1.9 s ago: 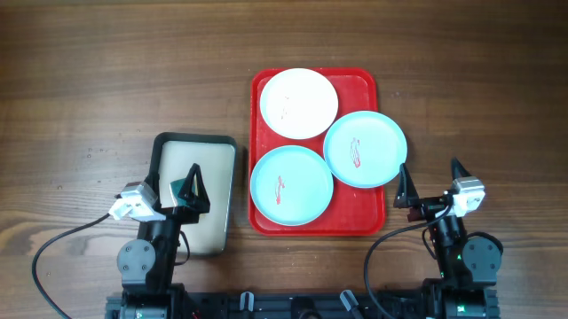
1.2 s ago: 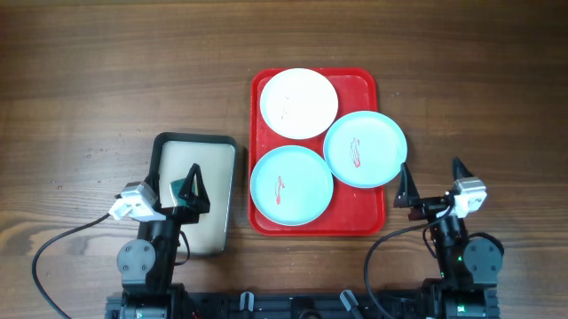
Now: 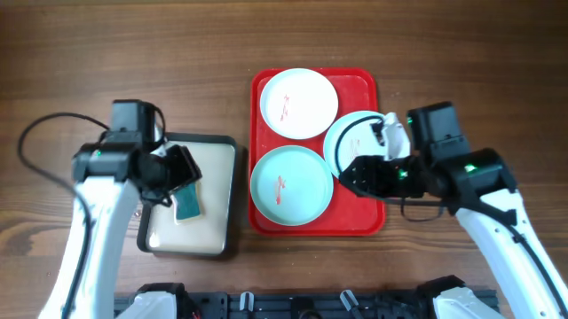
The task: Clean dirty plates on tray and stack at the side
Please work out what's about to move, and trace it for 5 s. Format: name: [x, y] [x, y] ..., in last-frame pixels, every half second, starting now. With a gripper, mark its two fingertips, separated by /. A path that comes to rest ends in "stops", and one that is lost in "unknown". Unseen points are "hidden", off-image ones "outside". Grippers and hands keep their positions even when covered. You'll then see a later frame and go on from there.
light green plate: [291, 185] [291, 185] [291, 185] [291, 185] [291, 185] [291, 185] [293, 182] [293, 178] [292, 183] [293, 182] [297, 167]
green and yellow sponge: [186, 200] [190, 197] [193, 193] [195, 190] [203, 183] [229, 166] [289, 181] [280, 171] [264, 181] [228, 185] [206, 188]
robot's left gripper: [173, 185]/[198, 171] [187, 186]/[195, 181] [196, 206]/[196, 206] [185, 181]/[197, 175] [200, 189]/[200, 189] [230, 162]/[230, 162] [290, 184]/[290, 184] [305, 168]/[305, 168] [259, 177]/[259, 177] [195, 169]/[195, 169] [192, 185]/[215, 172]
robot's right gripper: [341, 179]/[366, 179] [337, 175]/[359, 176] [336, 171]/[359, 173] [340, 178]/[365, 181] [339, 195]/[358, 196] [329, 184]/[332, 184] [332, 179]/[332, 179] [332, 180]/[333, 180] [331, 181]/[331, 181] [331, 180]/[331, 180] [345, 172]/[346, 172]

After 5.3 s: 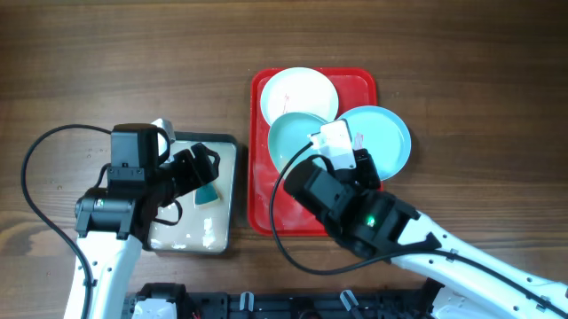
light green plate: [304, 146] [310, 141] [308, 135] [310, 141] [472, 115] [467, 138] stops
light blue plate: [369, 144] [369, 144] [369, 144] [369, 144] [369, 144] [371, 144] [375, 144] [369, 148] [347, 164] [323, 179] [323, 179]
robot's left gripper: [183, 173]/[217, 157] [182, 178]/[220, 159] [182, 178]/[220, 159] [182, 178]/[220, 159] [182, 178]/[220, 160] [182, 179]/[220, 161] [182, 183]/[220, 164] [182, 183]/[220, 164] [180, 183]/[218, 164] [184, 189]/[211, 175] [196, 186]/[214, 177]
robot's right gripper: [346, 144]/[347, 144] [344, 142]/[344, 141] [340, 135]/[340, 135] [343, 137]/[343, 137] [506, 144]/[506, 144] [455, 124]/[467, 133] [400, 147]/[405, 147] [409, 135]/[420, 136] [367, 170]/[367, 170] [362, 154]/[374, 153] [362, 156]/[375, 155]

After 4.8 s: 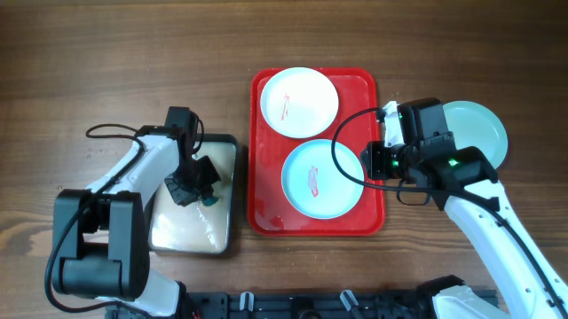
light blue plate: [323, 179] [323, 179] [323, 179] [323, 179] [320, 178] [316, 177] [310, 176] [310, 175] [308, 175] [311, 176] [315, 154]
green and yellow sponge: [206, 191] [206, 192] [205, 193] [205, 195] [237, 189] [278, 183] [295, 174] [318, 180] [278, 172] [204, 189] [205, 193]
robot's left gripper: [210, 196]/[210, 196] [197, 180]/[201, 178] [190, 181]/[209, 173] [195, 194]/[212, 187] [202, 200]/[202, 200] [276, 140]/[276, 140] [289, 170]/[290, 170] [323, 183]/[323, 183] [270, 170]/[270, 170] [196, 186]/[202, 184] [191, 185]/[223, 171]
robot's right gripper: [362, 156]/[375, 155] [362, 156]/[375, 155] [363, 157]/[375, 156] [367, 162]/[380, 162] [366, 161]/[380, 161] [354, 171]/[354, 171] [347, 174]/[347, 174] [346, 174]/[347, 174] [345, 175]/[345, 175] [348, 174]/[348, 174] [357, 151]/[358, 151]

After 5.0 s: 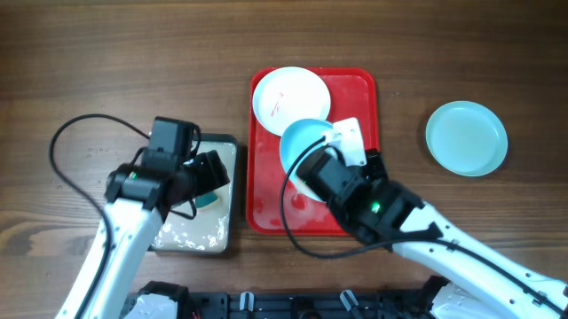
light blue plate: [315, 154] [307, 145] [308, 146] [321, 142] [407, 120] [457, 127] [467, 137] stops
white plate: [291, 102] [291, 102] [291, 102] [291, 102] [291, 102] [291, 102] [294, 111] [298, 127] [320, 161] stops
robot's left gripper: [191, 185]/[223, 171] [185, 182]/[226, 165] [185, 182]/[226, 165] [185, 182]/[226, 165] [185, 182]/[226, 165] [185, 182]/[226, 165] [185, 182]/[226, 165] [185, 182]/[226, 165] [185, 182]/[226, 165] [192, 195]/[206, 187] [199, 198]/[218, 187]
robot's right gripper: [357, 151]/[358, 151] [342, 145]/[342, 144] [342, 143]/[343, 143] [344, 138]/[344, 137] [378, 137]/[379, 137] [506, 161]/[511, 169] [337, 104]/[355, 101] [335, 122]/[335, 122] [357, 156]/[362, 156] [364, 142]/[376, 142] [364, 144]/[376, 144]

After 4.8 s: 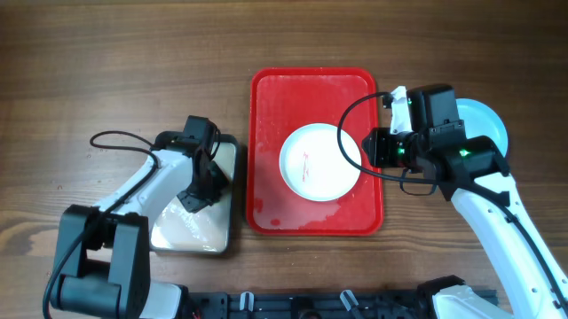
green and yellow sponge: [205, 191] [208, 195] [206, 193] [204, 191] [202, 189] [252, 159] [296, 149] [307, 152] [301, 141] [287, 138] [304, 152]
robot's left gripper: [213, 199]/[213, 199] [198, 181]/[203, 178] [185, 167]/[211, 159] [206, 195]/[206, 195] [194, 178]/[195, 178] [246, 142]/[246, 142] [314, 164]/[314, 164] [279, 159]/[279, 159] [331, 150]/[331, 150] [282, 142]/[282, 142] [311, 149]/[311, 149]
robot's right gripper: [364, 144]/[376, 143] [364, 144]/[376, 144] [364, 144]/[376, 144] [364, 145]/[376, 145] [364, 147]/[377, 147] [352, 152]/[363, 153] [356, 158]/[357, 158] [349, 160]/[349, 160] stops

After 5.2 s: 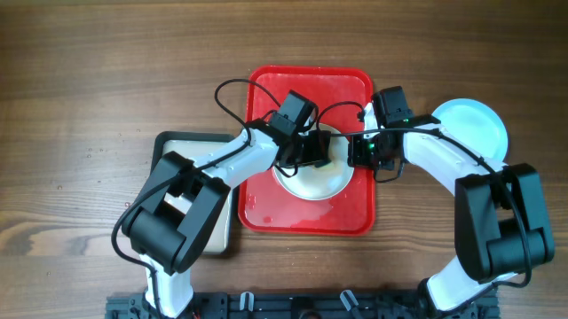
white plate: [313, 161] [312, 161] [312, 160] [313, 159] [315, 152] [309, 141] [307, 134] [306, 130] [307, 131] [308, 132] [309, 136]
green and yellow sponge: [320, 151] [284, 154] [210, 193] [191, 230] stops
robot's left gripper: [323, 157]/[323, 157] [281, 172]/[281, 172] [213, 158]/[213, 158] [187, 200]/[197, 195] [169, 169]/[213, 151] stops
robot's right gripper: [351, 161]/[351, 161] [350, 161]/[351, 161] [350, 162]/[350, 162] [347, 158]/[351, 158] [357, 142]/[358, 141] [351, 135]/[352, 135] [348, 137]/[349, 137] [343, 129]/[344, 129] stops

